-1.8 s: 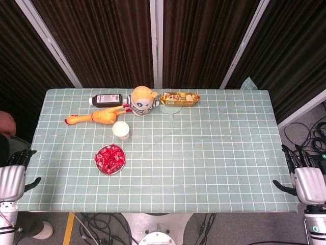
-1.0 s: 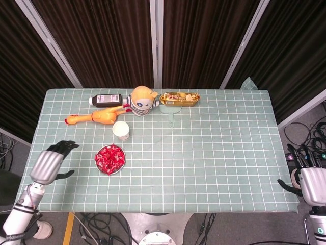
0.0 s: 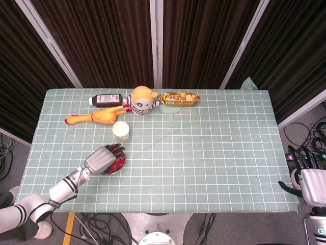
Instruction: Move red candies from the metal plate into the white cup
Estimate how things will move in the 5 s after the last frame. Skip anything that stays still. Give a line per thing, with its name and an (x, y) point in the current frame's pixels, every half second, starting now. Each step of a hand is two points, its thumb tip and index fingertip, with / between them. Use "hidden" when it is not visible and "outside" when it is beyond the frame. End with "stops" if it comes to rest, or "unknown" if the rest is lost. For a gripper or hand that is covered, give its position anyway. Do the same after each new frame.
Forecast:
red wrapped candy: hidden hidden (115, 162) (115, 161) (117, 155) (122, 138) (122, 131) stops
left robot hand: (110, 170)/(124, 154) (112, 169)/(122, 156) (113, 167)/(121, 158) (112, 166)/(120, 158) (114, 161)/(122, 152) (119, 143)/(126, 135) (122, 135)/(127, 128) (122, 130)/(129, 123) (113, 138)/(122, 125) (102, 161)/(111, 143) (105, 168)/(115, 151)
right robot hand: (279, 182)/(288, 146) (278, 181)/(288, 146) (278, 181)/(287, 145) (278, 182)/(287, 145) (279, 181)/(289, 145) (282, 181)/(292, 145) (283, 180)/(294, 144) (283, 180)/(295, 144) (282, 180)/(294, 144) (280, 180)/(291, 143) (280, 180)/(290, 144)

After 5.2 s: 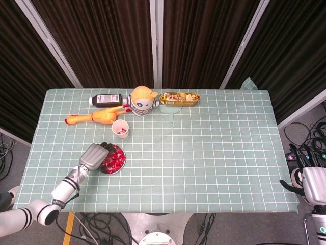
red wrapped candy: hidden hidden hidden hidden (108, 156) (112, 139) (117, 127) (121, 127) stops
red wrapped candy: (116, 150) (117, 150) (117, 150) (116, 149) (126, 149) stops
left robot hand: (105, 167)/(115, 150) (106, 166)/(115, 152) (107, 166)/(115, 155) (109, 165)/(114, 155) (110, 162)/(113, 152) (111, 145)/(115, 136) (116, 131)/(119, 122) (117, 127)/(121, 121) (115, 126)/(120, 118) (97, 142)/(102, 129) (88, 155)/(93, 140)

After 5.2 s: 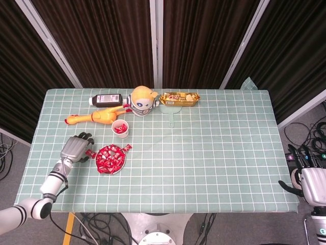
red wrapped candy: (91, 154) (91, 154) (89, 157) (86, 158) (87, 158) (98, 145) (112, 127) (120, 127) stops
left robot hand: (88, 158)/(93, 143) (87, 159)/(91, 147) (86, 162)/(89, 153) (84, 162)/(87, 154) (85, 161)/(87, 153) (95, 147)/(97, 140) (109, 130)/(111, 123) (115, 132)/(119, 123) (117, 139)/(123, 126) (124, 153)/(130, 143) (122, 152)/(127, 144)

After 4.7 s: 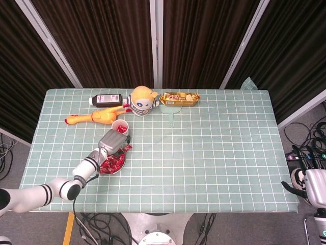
red wrapped candy: (126, 149) (126, 149) (130, 153) (129, 153) (129, 152) (128, 152) (127, 150) (122, 129) stops
red wrapped candy: (102, 170) (102, 170) hidden hidden hidden hidden hidden (96, 168) stops
left robot hand: (123, 152)/(128, 143) (121, 153)/(126, 145) (125, 159)/(131, 151) (126, 157)/(132, 148) (126, 156)/(132, 147) (125, 155)/(130, 148) (125, 152)/(128, 146) (121, 132)/(122, 126) (118, 131)/(123, 120) (102, 143)/(105, 133) (93, 165)/(96, 155)
right robot hand: (282, 182)/(293, 145) (282, 183)/(293, 146) (281, 182)/(292, 145) (282, 182)/(293, 146) (283, 182)/(294, 146) (282, 182)/(293, 146) (280, 182)/(289, 145) (281, 183)/(291, 146) (281, 182)/(291, 146) (279, 181)/(289, 145) (277, 181)/(286, 144)

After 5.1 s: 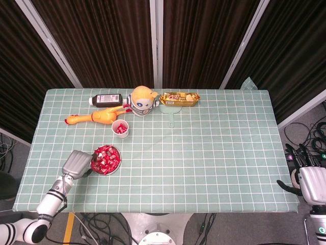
red wrapped candy: (96, 168) (97, 168) (97, 168) (96, 167) (109, 144) (117, 132) (121, 129) stops
left robot hand: (92, 170)/(95, 160) (95, 173)/(99, 164) (94, 173)/(97, 165) (95, 171)/(98, 164) (107, 149)/(110, 141) (115, 135)/(118, 128) (116, 132)/(120, 120) (97, 144)/(100, 133) (93, 159)/(96, 149) (95, 164)/(98, 154) (97, 165)/(100, 155)
right robot hand: (277, 181)/(286, 144) (275, 181)/(283, 144) (269, 183)/(274, 146) (269, 183)/(274, 146) (271, 183)/(276, 146) (273, 182)/(279, 146) (274, 182)/(280, 145) (272, 182)/(278, 145) stops

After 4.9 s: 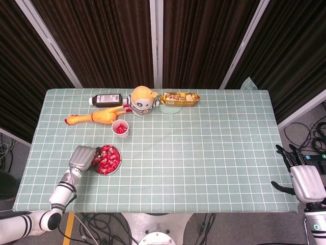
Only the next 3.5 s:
red wrapped candy: (96, 160) (96, 160) (96, 159) (109, 140) (119, 129) (122, 127) stops
left robot hand: (97, 165)/(100, 155) (97, 165)/(98, 156) (98, 164)/(97, 156) (108, 144)/(109, 137) (117, 133)/(119, 125) (120, 130)/(123, 122) (115, 126)/(119, 111) (80, 142)/(80, 120)

